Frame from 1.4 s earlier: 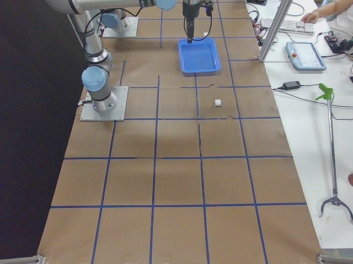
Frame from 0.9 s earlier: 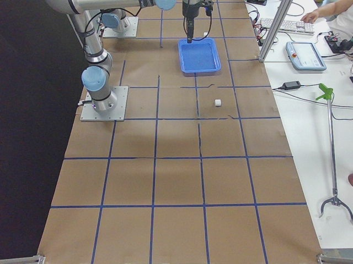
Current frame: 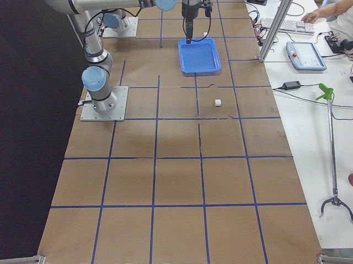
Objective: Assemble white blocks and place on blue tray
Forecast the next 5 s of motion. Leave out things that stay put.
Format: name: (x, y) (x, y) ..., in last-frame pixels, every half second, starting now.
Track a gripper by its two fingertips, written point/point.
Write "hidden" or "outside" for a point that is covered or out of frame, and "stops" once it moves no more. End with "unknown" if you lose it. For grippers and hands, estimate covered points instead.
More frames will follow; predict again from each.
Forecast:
white block: hidden hidden hidden hidden hidden (205, 37) (203, 41) (199, 48) (197, 53) stops
right gripper (near arm): (189, 44)/(189, 38) (196, 48)/(190, 42) (203, 52)/(192, 46) (210, 55)/(193, 50) (223, 69)/(206, 65) (235, 84)/(221, 81) (236, 94)/(223, 91) (227, 100)/(216, 97) (222, 103)/(214, 100) (221, 103)/(215, 101) (223, 101)/(217, 99)
left gripper (far arm): outside outside outside outside outside (204, 38)/(206, 36) (201, 42)/(205, 40) (196, 48)/(202, 48) (193, 52)/(201, 52) (192, 54)/(202, 53) (189, 43)/(201, 42)

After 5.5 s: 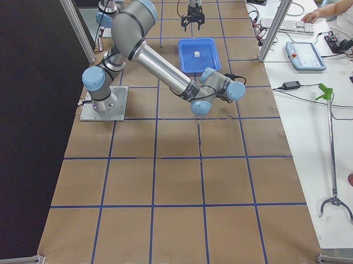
right gripper (near arm): (225, 97)/(220, 96) (216, 83)/(211, 81) (207, 68)/(202, 66) (201, 57)/(195, 55) (200, 56)/(195, 54) (200, 55)/(194, 53) (200, 55)/(194, 53) (200, 55)/(194, 53) (200, 54)/(194, 53) (200, 55)/(194, 54) (205, 57)/(195, 55)

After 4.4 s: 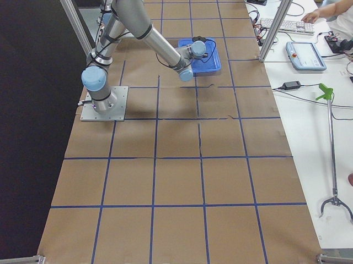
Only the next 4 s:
right gripper (near arm): (200, 54)/(194, 53) (204, 57)/(195, 55) (208, 59)/(196, 56) (213, 61)/(197, 57) (211, 64)/(202, 59) (209, 67)/(207, 60) (204, 61)/(204, 54) (199, 53)/(200, 47) (195, 47)/(196, 41)

